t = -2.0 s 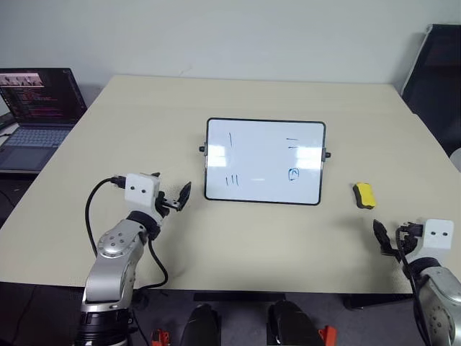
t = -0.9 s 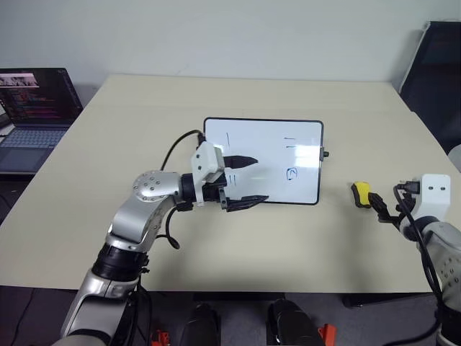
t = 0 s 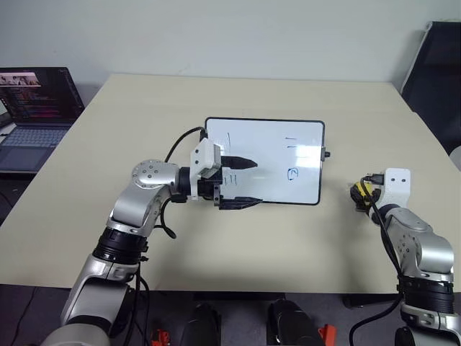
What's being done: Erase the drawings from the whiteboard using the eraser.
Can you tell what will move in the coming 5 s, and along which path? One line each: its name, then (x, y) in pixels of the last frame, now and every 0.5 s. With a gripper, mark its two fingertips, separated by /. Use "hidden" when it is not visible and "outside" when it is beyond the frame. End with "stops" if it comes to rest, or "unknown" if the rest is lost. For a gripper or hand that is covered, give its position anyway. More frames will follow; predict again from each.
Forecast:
yellow and black eraser: (364, 195) (362, 195) (349, 185) (309, 148) (294, 143) (297, 142) (303, 142) (308, 141) (294, 154) (309, 159) (316, 203)
left gripper: (258, 164)/(263, 200) (256, 169)/(263, 204) (244, 154)/(256, 185) (244, 148)/(258, 177) (246, 147)/(260, 178) (244, 151)/(257, 181) (243, 155)/(255, 185) (241, 159)/(253, 190) (237, 162)/(250, 192) (219, 174)/(234, 200) (223, 184)/(235, 213)
right gripper: (352, 187)/(372, 186) (350, 186)/(370, 185) (332, 177)/(353, 177) (296, 144)/(315, 140) (283, 143)/(299, 134) (287, 143)/(302, 134) (292, 143)/(307, 133) (298, 143)/(313, 132) (282, 155)/(298, 146) (293, 156)/(312, 153) (301, 200)/(318, 197)

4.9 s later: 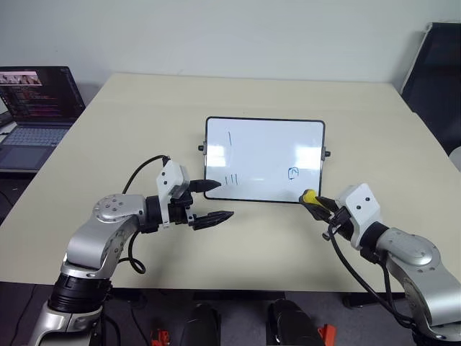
yellow and black eraser: (316, 202) (315, 210) (314, 218) (313, 220) (313, 220) (313, 220) (311, 215) (306, 194) (308, 169) (307, 169) (302, 177)
left gripper: (221, 184)/(234, 213) (229, 185)/(239, 216) (236, 187)/(245, 220) (239, 194)/(246, 228) (239, 196)/(245, 230) (238, 197)/(244, 232) (236, 196)/(242, 231) (232, 190)/(242, 222) (235, 192)/(243, 225) stops
right gripper: (299, 198)/(316, 196) (310, 206)/(325, 199) (321, 214)/(333, 202) (313, 222)/(329, 204) (308, 222)/(322, 207) (302, 223)/(315, 210) (296, 217)/(312, 207) (290, 194)/(309, 187) (296, 170)/(312, 160) (296, 172)/(311, 160) (292, 180)/(306, 168)

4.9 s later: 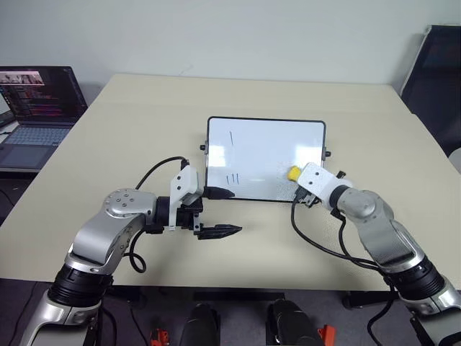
yellow and black eraser: (301, 177) (306, 176) (306, 175) (300, 183) (293, 181) (280, 166) (252, 147) (238, 145) (238, 149) (238, 139) (245, 139)
left gripper: (235, 195)/(242, 228) (236, 195)/(244, 228) (237, 195)/(245, 228) (237, 196)/(245, 229) (221, 182)/(234, 211) (191, 163)/(213, 185) (178, 157)/(203, 176) (181, 159)/(204, 178) (187, 162)/(209, 182) (188, 162)/(210, 183) (183, 166)/(205, 187)
right gripper: (291, 180)/(305, 168) (296, 179)/(310, 166) (296, 178)/(309, 165) (290, 187)/(302, 174) (280, 182)/(296, 175) (263, 163)/(284, 161) (238, 149)/(256, 140) (227, 150)/(240, 136) (228, 154)/(239, 140) (228, 144)/(239, 130) (233, 142)/(248, 132)

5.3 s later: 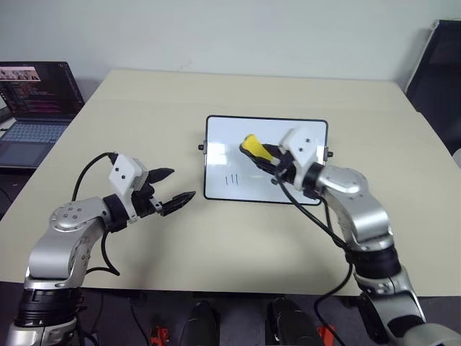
yellow and black eraser: (256, 149) (264, 179) (261, 200) (256, 191) (248, 174) (237, 186) (233, 183) (240, 172) (250, 172) (292, 168) (353, 191)
left gripper: (175, 170)/(196, 192) (174, 184)/(193, 208) (174, 191)/(192, 215) (177, 192)/(194, 217) (182, 194)/(197, 220) (184, 196)/(199, 222) (184, 197)/(199, 224) (185, 198)/(200, 224) (192, 194)/(205, 221) (222, 178)/(234, 207) (283, 176)/(286, 210)
right gripper: (240, 148)/(260, 144) (247, 179)/(268, 173) (244, 202)/(262, 193) (241, 193)/(258, 183) (236, 178)/(251, 166) (228, 193)/(235, 177) (225, 189)/(232, 173) (231, 178)/(238, 163) (241, 177)/(250, 165) (277, 167)/(296, 162) (339, 182)/(361, 182)

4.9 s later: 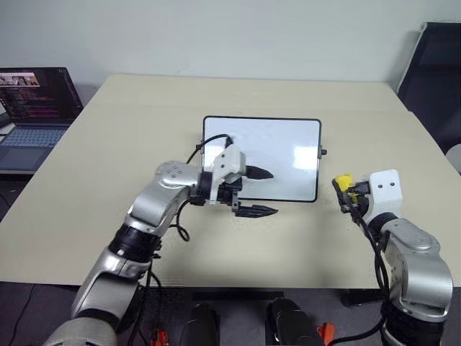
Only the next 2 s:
yellow and black eraser: (346, 188) (356, 192) (359, 193) stops
left gripper: (274, 176)/(279, 210) (264, 168)/(273, 199) (240, 159)/(256, 185) (189, 162)/(216, 175) (155, 177)/(187, 182)
right gripper: (333, 180)/(354, 183) (339, 182)/(365, 181) (338, 181)/(370, 179) (337, 189)/(373, 188) (354, 199)/(390, 200)

